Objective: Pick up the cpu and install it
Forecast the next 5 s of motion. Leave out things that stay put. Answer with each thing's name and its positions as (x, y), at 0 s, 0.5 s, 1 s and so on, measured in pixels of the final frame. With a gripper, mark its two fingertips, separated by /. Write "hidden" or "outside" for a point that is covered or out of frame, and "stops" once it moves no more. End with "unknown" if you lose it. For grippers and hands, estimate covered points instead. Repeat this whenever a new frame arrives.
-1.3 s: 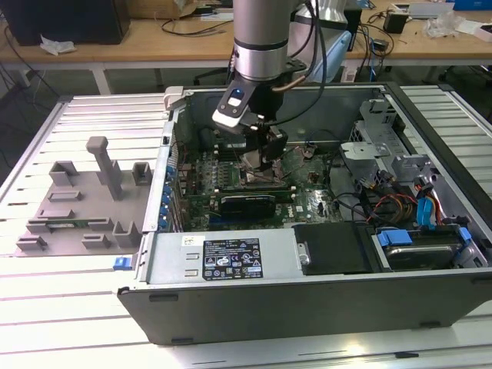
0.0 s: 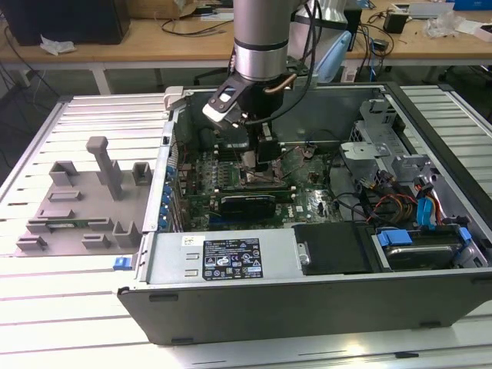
square silver CPU chip: (258, 156) (258, 156) (259, 156) (260, 156) (260, 156) (260, 156) (260, 157) (260, 158) (260, 160) (260, 163) (260, 167)

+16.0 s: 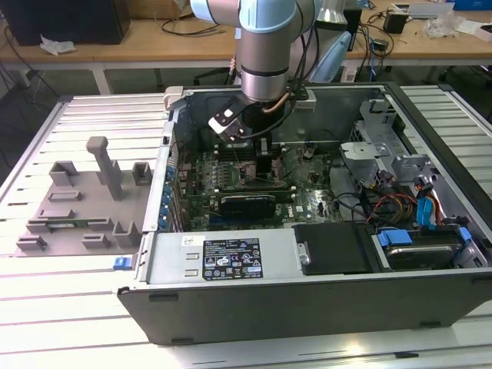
gripper: (261, 181)/(260, 167) (261, 182)/(260, 167) (261, 182)/(260, 167) (261, 182)/(260, 165) (262, 179)/(260, 162) (262, 178)/(260, 161) (262, 177)/(260, 162) (261, 172)/(261, 168) stops

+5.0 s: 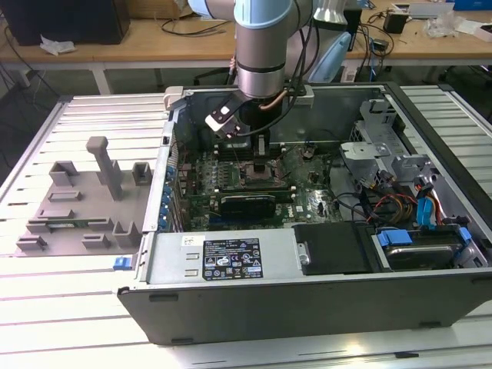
gripper: (259, 171)/(259, 171) (259, 172)/(259, 172) (259, 173)/(259, 173) (259, 173)/(259, 173) (259, 173)/(259, 173) (259, 168)/(259, 167) (260, 159)/(260, 159) stops

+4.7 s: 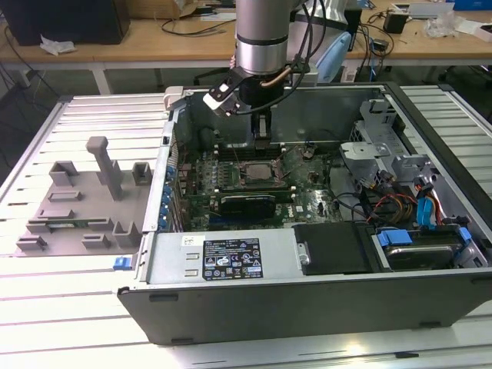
gripper: (260, 158)/(260, 157) (260, 158)/(260, 157) (260, 156)/(260, 155) (260, 152)/(260, 152) (261, 149)/(261, 149) (261, 149)/(261, 149) (263, 149)/(263, 149) (266, 149)/(266, 149) (272, 149)/(272, 149) (279, 149)/(279, 149) (288, 149)/(288, 149)

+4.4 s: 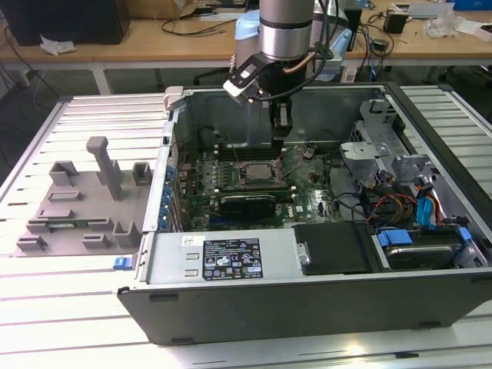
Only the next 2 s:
gripper: (277, 149)/(277, 149) (286, 149)/(286, 149) (294, 149)/(294, 149) (305, 149)/(305, 149) (314, 149)/(314, 149)

